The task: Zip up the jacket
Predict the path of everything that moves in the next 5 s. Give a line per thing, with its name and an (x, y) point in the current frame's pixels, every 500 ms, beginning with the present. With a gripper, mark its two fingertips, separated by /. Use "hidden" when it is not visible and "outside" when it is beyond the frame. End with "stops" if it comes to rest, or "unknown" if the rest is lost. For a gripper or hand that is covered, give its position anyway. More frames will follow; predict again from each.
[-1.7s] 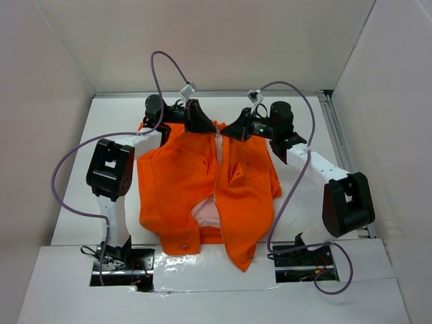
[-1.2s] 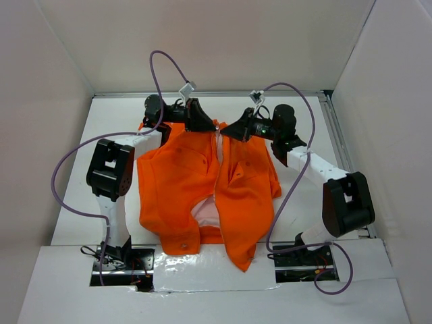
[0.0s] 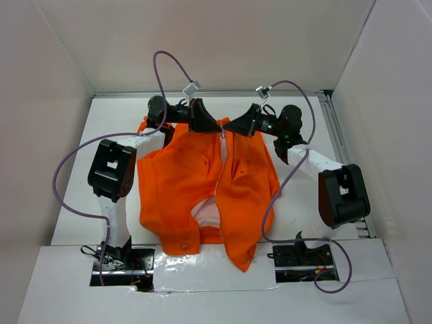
robot's left gripper: (222, 129)/(221, 130) (224, 126)/(222, 134) (219, 95)/(222, 106) (222, 111)/(223, 119) (223, 122)/(224, 125) (224, 125)/(224, 127) (224, 126)/(224, 128) (224, 129)/(224, 130) (217, 118)/(217, 119) (213, 107)/(214, 107) (213, 111)/(214, 111)
robot's right gripper: (225, 125)/(225, 125) (226, 126)/(226, 126) (224, 132)/(224, 132) (224, 130)/(224, 130) (224, 130)/(224, 130) (224, 130)/(224, 130) (223, 130)/(223, 130) (223, 132)/(224, 131) (222, 128)/(225, 124) (211, 138)/(218, 127) (208, 141)/(218, 139)

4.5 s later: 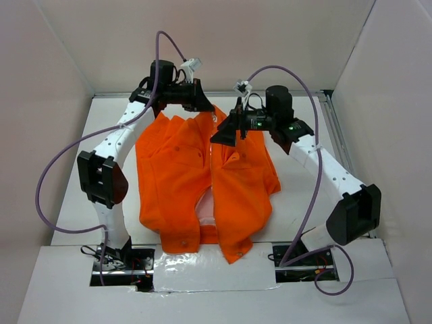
robot's left gripper: (213, 107)/(214, 108) (213, 112)/(215, 112) (212, 117)/(213, 117) stops
robot's right gripper: (210, 139)/(217, 128) (209, 139)/(220, 139) (222, 125)/(225, 125) (213, 124)/(218, 122) (229, 128)/(240, 124) (216, 136)/(224, 128) (213, 133)/(218, 128) (213, 132)/(221, 126) (213, 133)/(220, 127) (210, 135)/(216, 130) (210, 133)/(213, 130)

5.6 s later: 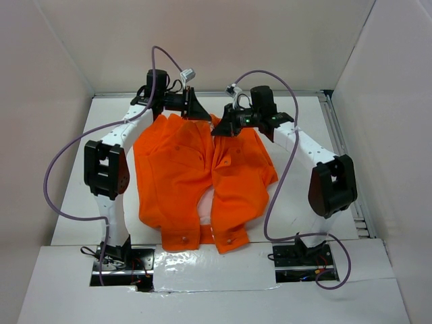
orange zippered jacket: (203, 178) (203, 178) (201, 172) (198, 160) (188, 150) (190, 151) (192, 153) (192, 151) (195, 152) (204, 159) (208, 164)
robot's left gripper: (211, 118)/(211, 118) (213, 111)/(213, 111) (206, 93)/(206, 93) (191, 73)/(192, 72) (153, 75)/(154, 74) (142, 100)/(156, 90) (141, 158)/(156, 143) (157, 146)/(174, 135) (157, 152)/(157, 152) (149, 174)/(150, 174) (151, 154)/(169, 140)
robot's right gripper: (212, 132)/(212, 132) (214, 132)/(214, 132) (218, 156)/(218, 156) (229, 194)/(229, 194) (239, 209)/(239, 209) (237, 179)/(250, 180) (245, 117)/(262, 123) (238, 117)/(251, 121) (245, 120)/(245, 120) (289, 120)/(289, 120) (282, 107)/(299, 117)

